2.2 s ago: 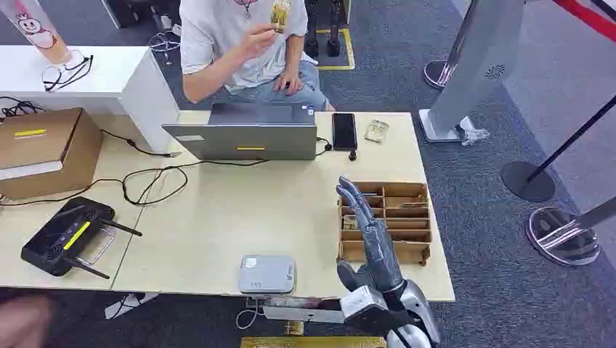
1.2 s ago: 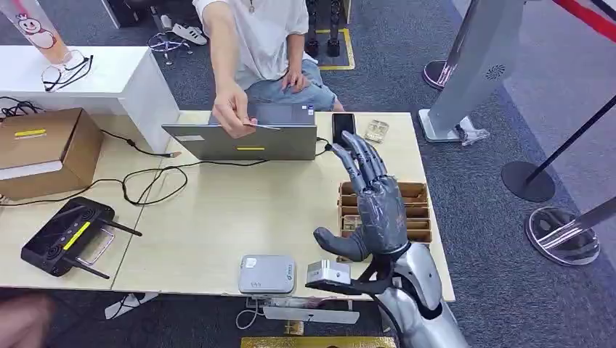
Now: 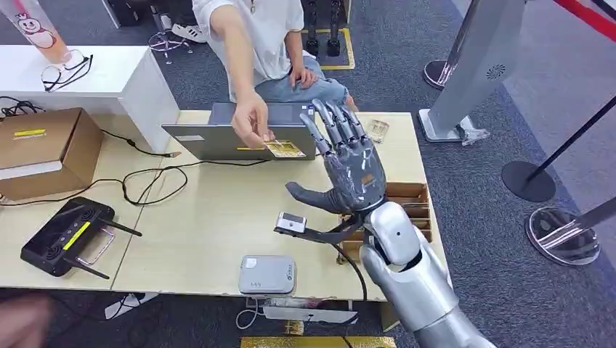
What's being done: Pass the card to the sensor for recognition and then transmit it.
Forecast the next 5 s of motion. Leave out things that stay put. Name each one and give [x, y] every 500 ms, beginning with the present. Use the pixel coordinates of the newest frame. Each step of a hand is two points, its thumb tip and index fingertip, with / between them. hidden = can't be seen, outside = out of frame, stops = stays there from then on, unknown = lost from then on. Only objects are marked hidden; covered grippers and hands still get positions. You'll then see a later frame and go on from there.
yellow picture card: [285, 149] [289, 159] [293, 169] [294, 170] [294, 160] [297, 161] [295, 162] [279, 186] [267, 213] [262, 231] [264, 246]
robot hand: [288, 186]/[301, 115] [296, 183]/[299, 117] [304, 181]/[296, 119] [305, 178]/[298, 126] [306, 162]/[307, 152] [304, 161]/[307, 151] [302, 162]/[304, 153] [289, 183]/[287, 173] [280, 205]/[275, 195] [275, 221]/[269, 211] [274, 235]/[269, 224]
human hand on the left: [268, 138]/[265, 146] [271, 152]/[269, 159] [275, 165]/[273, 171] [275, 166]/[274, 174] [276, 156]/[275, 164] [274, 133]/[277, 140] [282, 27]/[286, 35] [252, 75]/[250, 85] [251, 79]/[248, 89] stops
human hand on the right: [291, 84]/[301, 87] [289, 85]/[300, 87] [287, 87]/[299, 88] [287, 88]/[297, 91] [285, 89]/[293, 92] [279, 91]/[287, 94] [269, 91]/[275, 95] [266, 93]/[271, 97] [268, 94]/[274, 98] [276, 92]/[283, 96] [292, 89]/[300, 91]

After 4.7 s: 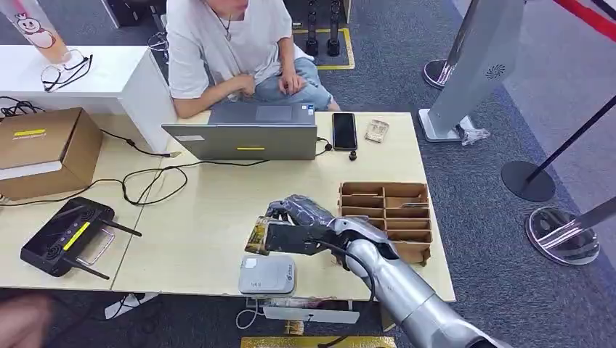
yellow picture card: [262, 237] [265, 253] [270, 267] [271, 273] [270, 272] [268, 270] stops
small beige patterned card: [376, 131] [376, 131] [376, 131] [376, 131] [375, 126] [373, 125] [381, 98] [281, 73] hidden hidden hidden
robot hand: [274, 226]/[269, 215] [274, 240]/[269, 230] [276, 254]/[271, 243] [276, 258]/[271, 247] [275, 257]/[271, 246] stops
human hand on the left: [253, 82]/[249, 92] [256, 81]/[252, 92] [258, 80]/[255, 92] [260, 78]/[256, 92] [260, 77]/[257, 92] [258, 78]/[254, 92] [253, 78]/[250, 92] [268, 72]/[267, 82] [271, 70]/[279, 82] [270, 65]/[278, 75] [273, 70]/[281, 82]
human hand on the right: [280, 90]/[288, 94] [299, 88]/[309, 89] [348, 121]/[364, 124] [367, 124]/[381, 135] [366, 121]/[387, 131] [366, 122]/[383, 126] [372, 94]/[392, 99] [276, 67]/[282, 81] [271, 69]/[271, 82] stops

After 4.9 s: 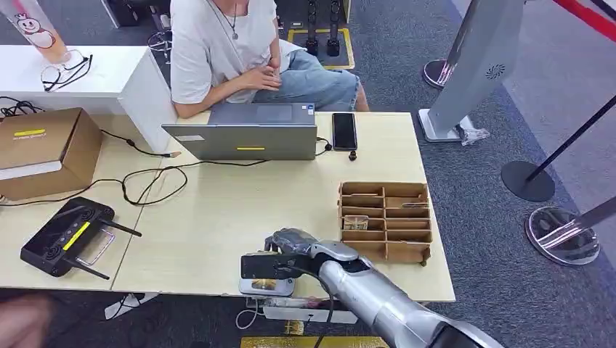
yellow picture card: [265, 274] [264, 264] [263, 254] [263, 248] [263, 234] [265, 214] [273, 191] [283, 166] [289, 143] [284, 140] [278, 142]
robot hand: [271, 259]/[267, 247] [270, 250]/[265, 239] [269, 241]/[263, 231] [269, 236]/[264, 227] [272, 224]/[265, 214] [274, 206]/[270, 194] [284, 186]/[281, 174] [294, 165]/[298, 152] [302, 147]/[306, 135] [296, 146]/[297, 134] [287, 148]/[285, 138]
human hand on the left: [272, 70]/[281, 82] [273, 71]/[281, 83] [274, 71]/[280, 84] [268, 71]/[274, 83] [264, 79]/[269, 88] [260, 82]/[264, 91] [261, 83]/[266, 92] [266, 83]/[270, 92] [267, 83]/[270, 92] stops
human hand on the right: [270, 66]/[271, 84] [270, 68]/[272, 87] [270, 70]/[273, 90] [276, 76]/[281, 88] [268, 82]/[272, 95] [264, 63]/[256, 81] [271, 51]/[247, 75] [284, 89]/[255, 102] [292, 120]/[261, 123] [288, 130]/[259, 131] [281, 136]/[255, 136]

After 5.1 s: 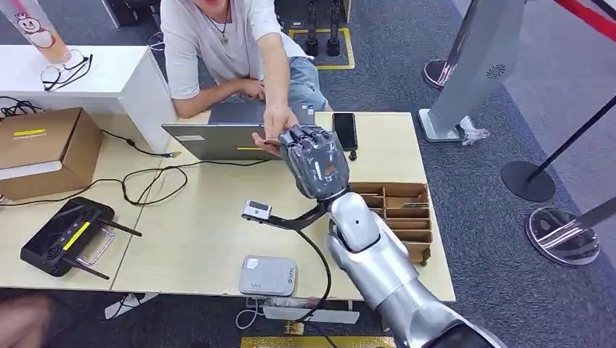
yellow picture card: [276, 142] [261, 130] [261, 72] hidden hidden hidden hidden hidden hidden hidden hidden
robot hand: [285, 149]/[283, 138] [283, 167]/[269, 115] [283, 170]/[269, 114] [287, 171]/[274, 116] [291, 173]/[280, 118] [295, 174]/[286, 120] [306, 187]/[299, 135] [320, 198]/[317, 146] [336, 207]/[336, 156] [355, 217]/[353, 167] [374, 228]/[369, 178]
human hand on the left: [263, 85]/[265, 94] [262, 85]/[264, 93] [269, 82]/[272, 89] [269, 77]/[274, 86] [270, 72]/[276, 82] [271, 67]/[278, 79] [269, 65]/[278, 77] [266, 64]/[277, 77] [268, 66]/[277, 79] stops
human hand on the right: [280, 137]/[254, 137] [263, 125]/[241, 125] [264, 67]/[258, 78] [265, 67]/[263, 77] [267, 66]/[269, 77] [269, 65]/[274, 76] [269, 66]/[278, 77] [269, 68]/[280, 81] stops

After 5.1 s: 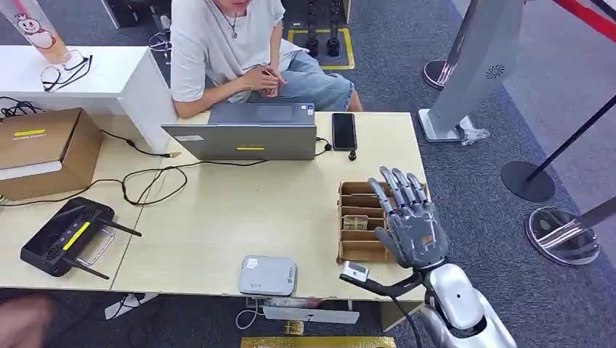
robot hand: [377, 231]/[372, 180] [396, 238]/[385, 187] [415, 248]/[403, 196] [427, 259]/[418, 203] [431, 266]/[419, 211] [426, 272]/[413, 216] [422, 270]/[408, 215] [417, 255]/[411, 228] [415, 249]/[410, 232] [415, 248]/[410, 234] [418, 248]/[415, 235]

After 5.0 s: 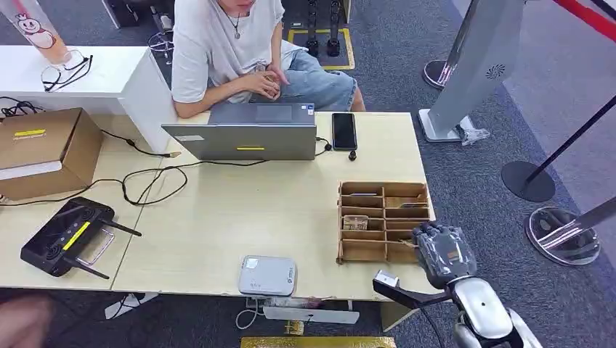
gold patterned card: [412, 242] [410, 242] [408, 242] [407, 240] [404, 234] [402, 229] [393, 219] [381, 203] [373, 193] [363, 179] [352, 152]
robot hand: [418, 248]/[415, 235] [415, 247]/[412, 234] [413, 246]/[410, 232] [412, 244]/[409, 231] [417, 239]/[413, 225] [416, 235]/[413, 221] [409, 225]/[405, 211] [398, 210]/[395, 198] [390, 200]/[387, 187] [380, 186]/[378, 172] [369, 160]/[368, 147]
human hand on the right: [270, 70]/[288, 85] [276, 69]/[287, 84] [282, 67]/[286, 83] [287, 64]/[286, 82] [285, 52]/[284, 78] [284, 33]/[269, 61] [300, 19]/[274, 45] [330, 50]/[299, 83] [347, 81]/[330, 119] [361, 112]/[355, 152] [363, 132]/[356, 170]

